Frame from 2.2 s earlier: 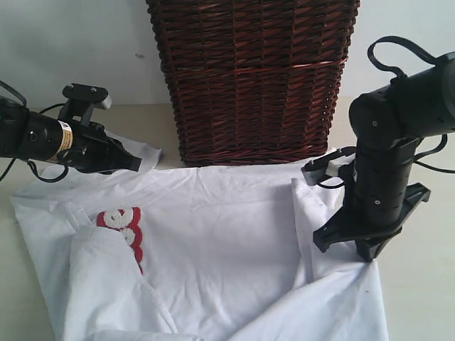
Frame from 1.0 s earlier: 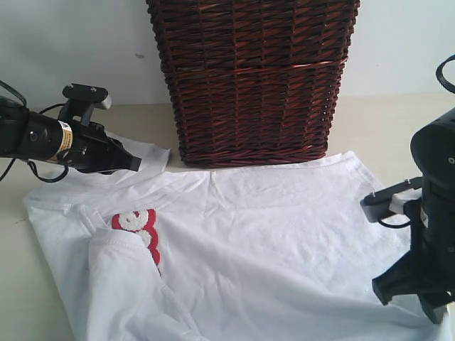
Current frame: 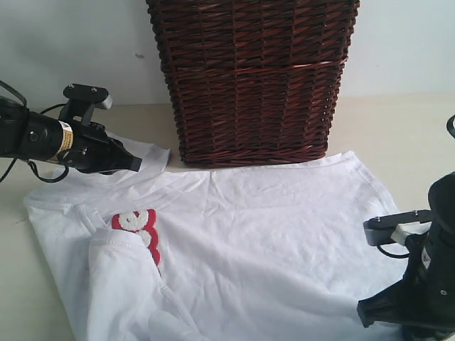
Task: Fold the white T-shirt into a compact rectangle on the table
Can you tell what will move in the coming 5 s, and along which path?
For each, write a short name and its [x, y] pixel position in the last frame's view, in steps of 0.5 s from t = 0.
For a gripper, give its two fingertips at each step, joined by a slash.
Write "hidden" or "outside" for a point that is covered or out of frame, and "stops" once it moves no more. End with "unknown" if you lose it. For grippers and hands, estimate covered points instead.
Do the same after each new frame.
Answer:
white T-shirt with red lettering: [235, 259] [212, 251] [207, 250] [204, 249] [205, 249] [200, 247] [189, 242] [188, 242] [186, 241] stops
robot's left gripper: [129, 162]/[136, 164] [129, 162]/[136, 164] [129, 162]/[136, 164] [129, 162]/[136, 164] [129, 162]/[136, 164] [128, 161]/[135, 163] [128, 161]/[135, 163] [126, 161]/[133, 163] [125, 160]/[132, 163] [117, 159]/[124, 161] [102, 157]/[109, 158]
robot's right gripper: outside [341, 243]/[346, 242] [289, 247]/[303, 244] [307, 237]/[338, 228] [337, 281]/[366, 275] [323, 245]/[324, 245] [224, 233]/[247, 223] [254, 238]/[285, 223] [245, 254]/[267, 247] [189, 269]/[223, 250] [179, 286]/[211, 266]

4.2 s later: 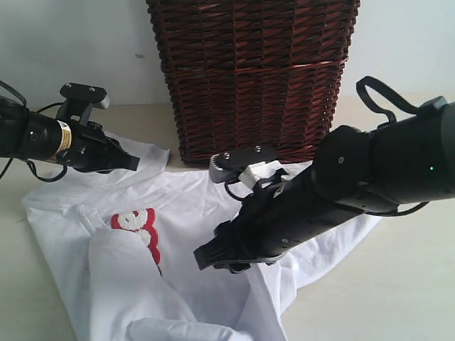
white T-shirt with red lettering: [185, 240] [184, 240] [184, 240] [183, 240] [183, 240] [189, 242] [205, 248] [228, 257] [233, 259] stops
robot's left gripper: [125, 160]/[132, 162] [102, 157]/[110, 158] [99, 149]/[107, 150] [100, 148]/[107, 149] [103, 149]/[110, 150] [105, 149]/[112, 150] [107, 150]/[114, 151] [112, 151]/[119, 152] stops
robot's right gripper: [212, 261]/[242, 248] [187, 266]/[220, 245] [181, 290]/[212, 267] [247, 233]/[280, 219] [230, 256]/[260, 244] [253, 247]/[255, 246] [441, 226]/[444, 225] outside outside outside [372, 286]/[399, 277]

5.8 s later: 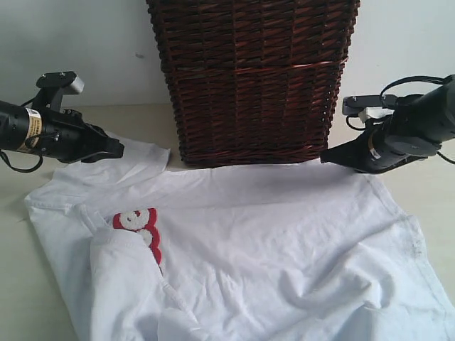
white T-shirt with red lettering: [236, 259] [278, 256] [277, 255] [277, 255] [277, 255] [277, 255] [277, 255] [276, 256] [276, 256] [274, 257] [271, 258]
robot's left gripper: [119, 152]/[126, 153] [117, 151]/[124, 152] [146, 157]/[151, 159] [172, 136]/[182, 141] [77, 108]/[78, 108] [184, 231]/[188, 245] [190, 230]/[198, 268] [141, 266]/[141, 267] [139, 256]/[141, 263] [156, 231]/[172, 263] [142, 261]/[143, 262]
robot's right gripper: [363, 165]/[363, 165] [402, 157]/[405, 157] [401, 117]/[411, 117] [362, 64]/[370, 65] [403, 49]/[407, 50] [434, 48]/[438, 49] [431, 95]/[435, 95] stops

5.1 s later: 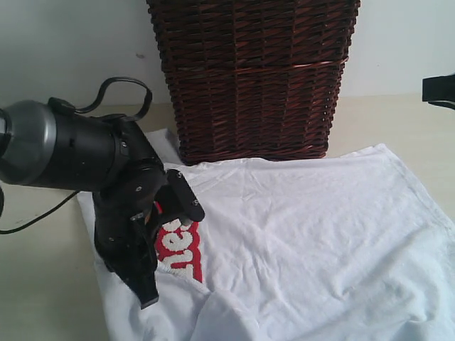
white T-shirt with red lettering: [270, 259] [237, 261] [229, 263] [224, 263] [223, 263] [223, 263] [223, 263] [223, 262] [221, 260] stops
robot's left gripper: [130, 266]/[130, 267] outside [29, 329]/[30, 331] outside outside/[22, 336] [109, 220]/[151, 251] [110, 158]/[111, 158] [121, 181]/[121, 181] [119, 160]/[119, 160] [121, 140]/[121, 140] [137, 173]/[137, 173]
robot's right gripper: [431, 93]/[435, 93] [430, 95]/[434, 95] [428, 96]/[432, 96] [426, 98]/[430, 98] [404, 116]/[408, 116] [393, 132]/[397, 132] [377, 160]/[381, 160] [377, 156]/[380, 156] [377, 156]/[380, 156] [378, 158]/[381, 158] [364, 176]/[364, 176]

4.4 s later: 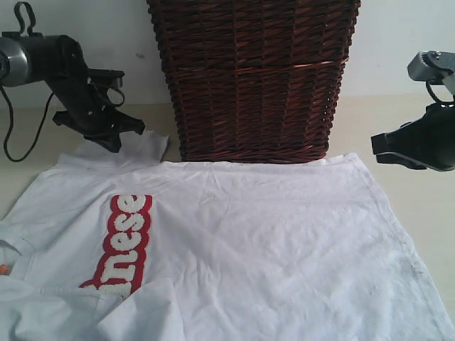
robot's left gripper: [119, 147]/[119, 148] [128, 159]/[128, 159] [114, 272]/[119, 291] [145, 286]/[148, 316] [128, 325]/[128, 326] [90, 313]/[90, 314] [26, 336]/[26, 338] outside outside outside outside
robot's right gripper: [377, 156]/[380, 156] [366, 174]/[366, 174] [359, 180]/[359, 180] [359, 180]/[359, 180] [359, 180]/[359, 180] [357, 182]/[357, 182] stops

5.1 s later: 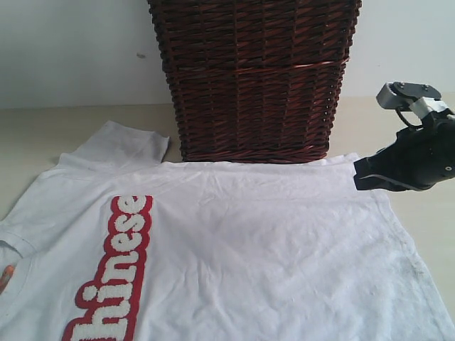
robot's left gripper: outside outside [100, 194]/[101, 194] [94, 197]/[94, 197] [75, 172]/[75, 172] [75, 195]/[76, 195] [80, 232]/[80, 232] [79, 169]/[79, 169] [10, 241]/[8, 248] [45, 242]/[11, 310] [18, 253]/outside
robot's right gripper: [355, 184]/[355, 184] [355, 184]/[355, 184] [354, 184]/[355, 184] [355, 184]/[355, 184] [361, 172]/[361, 172] [361, 186]/[361, 186] [361, 211]/[361, 211] [354, 210]/[354, 210] stops

